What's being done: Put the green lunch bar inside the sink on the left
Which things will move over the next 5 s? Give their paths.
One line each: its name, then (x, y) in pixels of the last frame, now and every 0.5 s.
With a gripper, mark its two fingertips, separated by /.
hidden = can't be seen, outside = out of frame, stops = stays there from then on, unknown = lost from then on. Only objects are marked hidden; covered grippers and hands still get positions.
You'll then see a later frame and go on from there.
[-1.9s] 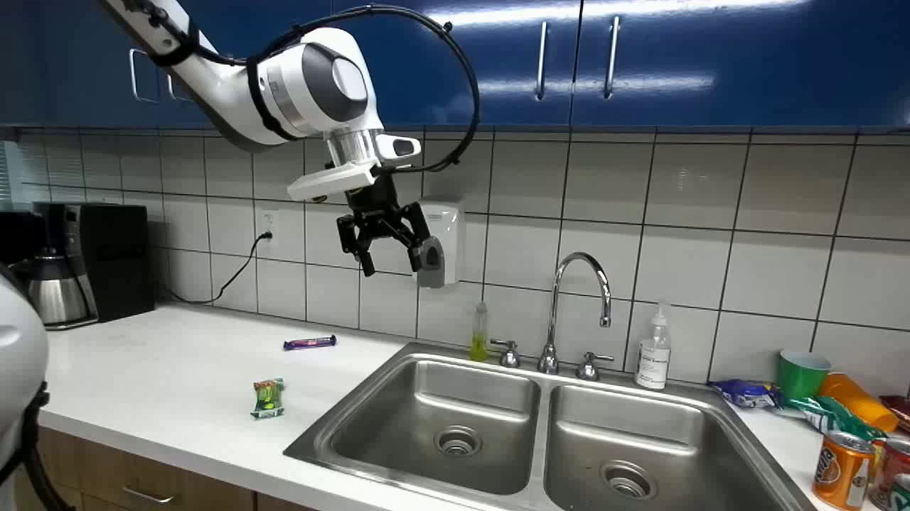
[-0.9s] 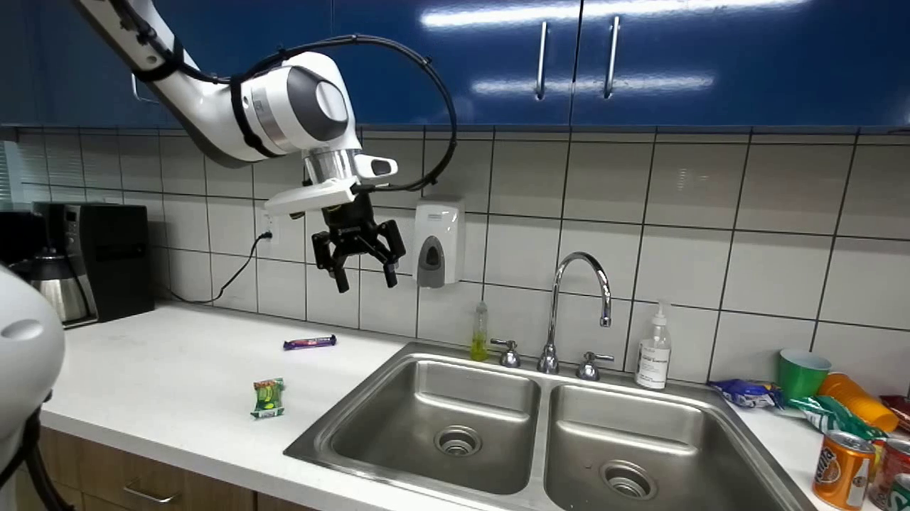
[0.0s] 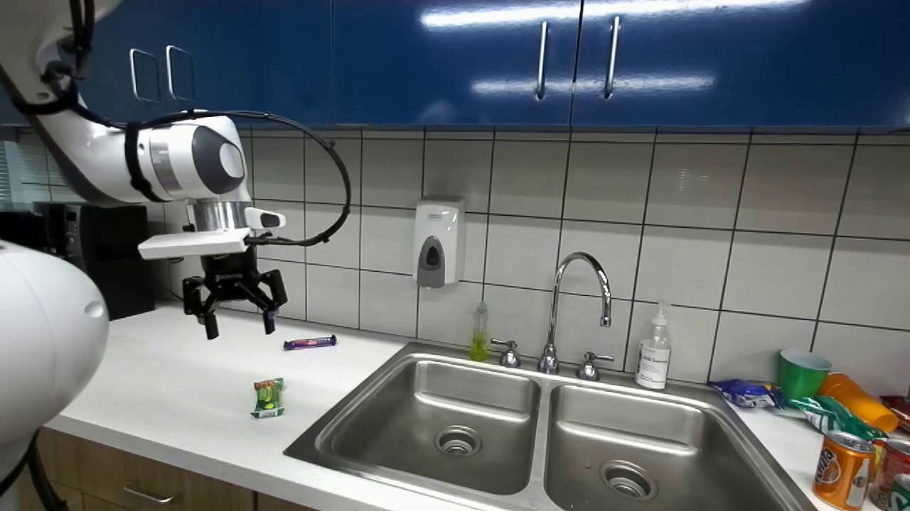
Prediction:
gripper: (272, 332)/(218, 338) (234, 359)/(179, 365) (271, 369)/(224, 375) (293, 377)/(250, 383) (293, 380)/(249, 387) (293, 383)/(248, 390) (292, 391)/(246, 397) (287, 397)/(240, 403) (282, 403)/(247, 408) (277, 403)/(256, 406) (282, 389)/(262, 392)

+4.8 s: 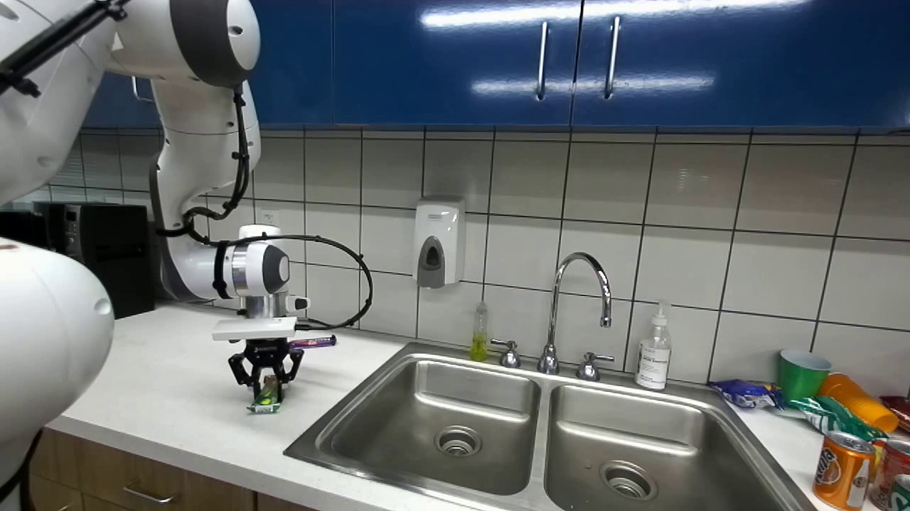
green lunch bar: (267, 395) (285, 368) (304, 341) (328, 323) (365, 323) (403, 322) (410, 341) (415, 361) (414, 366) stops
gripper: (280, 400)/(260, 402) (284, 366)/(265, 368) (301, 338)/(282, 339) (340, 326)/(322, 327) (383, 323)/(365, 323) (409, 330)/(392, 330) (421, 348)/(404, 347) (422, 369)/(405, 367) stops

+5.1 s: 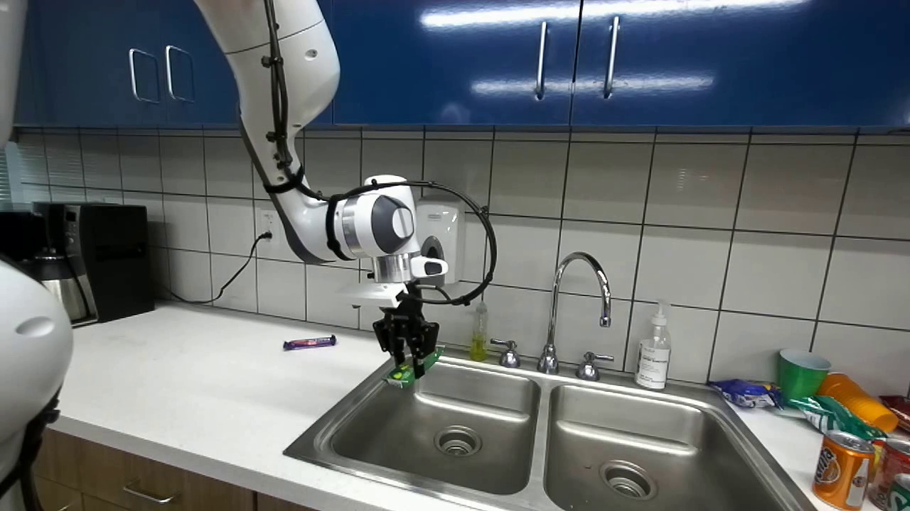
green lunch bar: (412, 369) (406, 384) (417, 399) (428, 415) (428, 432) (429, 447) (433, 458) (437, 466) stops
gripper: (420, 376)/(403, 374) (409, 392)/(394, 389) (424, 405)/(410, 402) (432, 425)/(418, 422) (429, 444)/(416, 439) (431, 459)/(418, 454) (433, 475)/(421, 469) (436, 480)/(424, 474) (449, 471)/(426, 459) (447, 434)/(420, 424) (443, 407)/(412, 401)

